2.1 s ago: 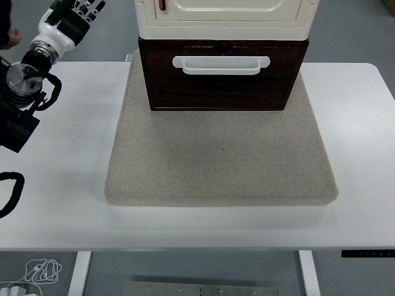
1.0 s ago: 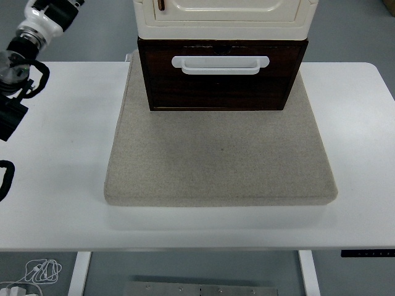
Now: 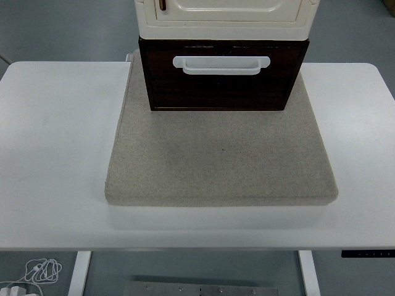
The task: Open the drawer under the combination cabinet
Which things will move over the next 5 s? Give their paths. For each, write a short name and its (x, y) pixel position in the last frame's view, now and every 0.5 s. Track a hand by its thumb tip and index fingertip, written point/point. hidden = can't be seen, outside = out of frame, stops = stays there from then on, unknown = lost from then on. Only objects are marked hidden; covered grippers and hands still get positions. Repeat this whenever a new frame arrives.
black and white robot hand: outside outside outside (199, 88)/(245, 43) (188, 87)/(227, 51) (199, 93)/(231, 54) (204, 94)/(232, 55) (208, 96)/(235, 58) (210, 99)/(236, 61) (213, 103)/(238, 65) (214, 107)/(239, 70)

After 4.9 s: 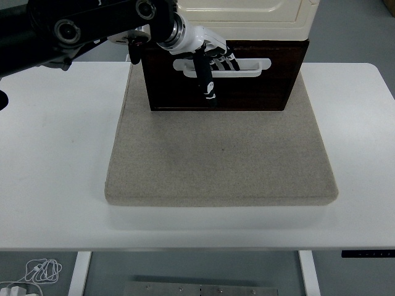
dark wooden drawer with white handle: (223, 65) (224, 66) (225, 70) (227, 75) (227, 76) stops
black and white robot hand: (214, 107)/(238, 70) (215, 109)/(240, 73) (218, 114)/(245, 79) (221, 122)/(253, 87) (217, 122)/(252, 87) (216, 123)/(252, 89) (216, 126)/(254, 93) (217, 127)/(256, 94) (221, 123)/(260, 89) (219, 125)/(257, 91) (228, 119)/(267, 83)

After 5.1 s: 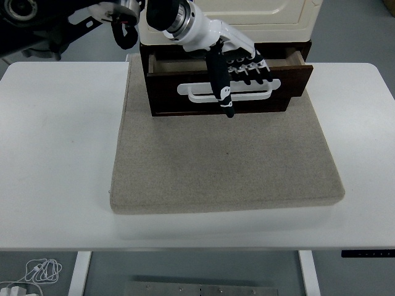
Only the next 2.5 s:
black and white robot hand: (231, 117)/(270, 81) (266, 8)/(296, 0) outside outside outside (26, 0)/(46, 0)

